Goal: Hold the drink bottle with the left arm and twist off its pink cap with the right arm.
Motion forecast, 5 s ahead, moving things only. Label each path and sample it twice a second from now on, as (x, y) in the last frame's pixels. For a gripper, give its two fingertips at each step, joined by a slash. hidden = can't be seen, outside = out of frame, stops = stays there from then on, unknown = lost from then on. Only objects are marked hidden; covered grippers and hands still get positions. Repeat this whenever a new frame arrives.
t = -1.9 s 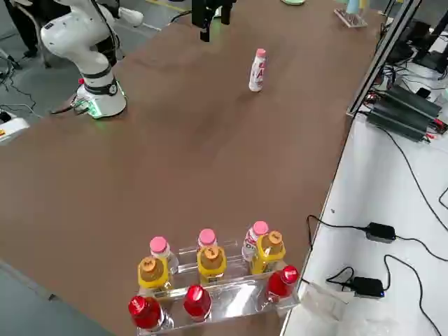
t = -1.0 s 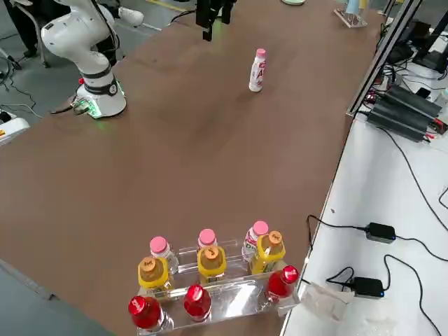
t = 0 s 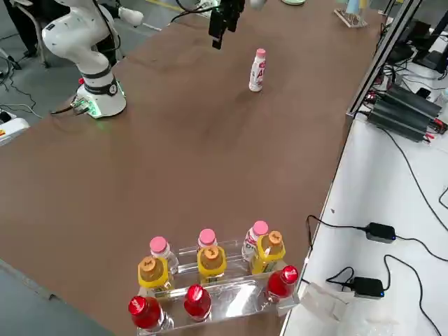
robot's left gripper: outside (297, 11)/(283, 6) (294, 39)/(278, 35) (287, 46)/(271, 43) (279, 56)/(263, 53) (272, 63)/(256, 61) (273, 64)/(257, 62) (270, 66)/(254, 64) (270, 65)/(254, 63) (268, 70)/(252, 67) (267, 73)/(251, 69)
robot's right gripper: (217, 47)/(231, 31) (213, 50)/(229, 36) (213, 51)/(229, 37) (213, 58)/(229, 44) (213, 60)/(229, 46) stops

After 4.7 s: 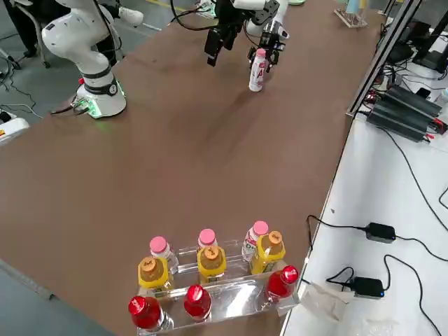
robot's left gripper: (267, 71)/(252, 68) (266, 74)/(251, 71) (267, 77)/(251, 73) (268, 79)/(253, 76) (266, 81)/(252, 77) stops
robot's right gripper: (212, 63)/(227, 49) (217, 62)/(231, 48) (242, 63)/(249, 49) (258, 74)/(264, 57) (264, 66)/(269, 51) (261, 58)/(270, 46) (257, 55)/(266, 47) (258, 52)/(267, 44) (258, 57)/(266, 50) stops

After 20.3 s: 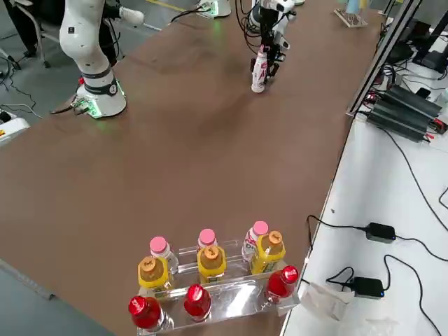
pink bottle cap: (265, 48) (263, 68) (262, 87) (261, 107) (255, 122) (250, 134) stops
robot's left gripper: (265, 82)/(255, 80) (265, 82)/(255, 80) (265, 82)/(255, 80) (265, 82)/(255, 80) (266, 82)/(254, 79) (266, 82)/(254, 79) (268, 82)/(255, 79) (271, 82)/(256, 78) (273, 81)/(258, 78) (281, 79)/(269, 76) (292, 71)/(285, 65)
robot's right gripper: (265, 51)/(263, 46) (270, 58)/(269, 52) (267, 79)/(267, 73) (258, 111)/(260, 103) (250, 135)/(252, 127) (250, 137)/(252, 127) (251, 126)/(256, 111) (245, 105)/(253, 89) (234, 67)/(245, 51) (214, 40)/(228, 25) (197, 41)/(215, 30)

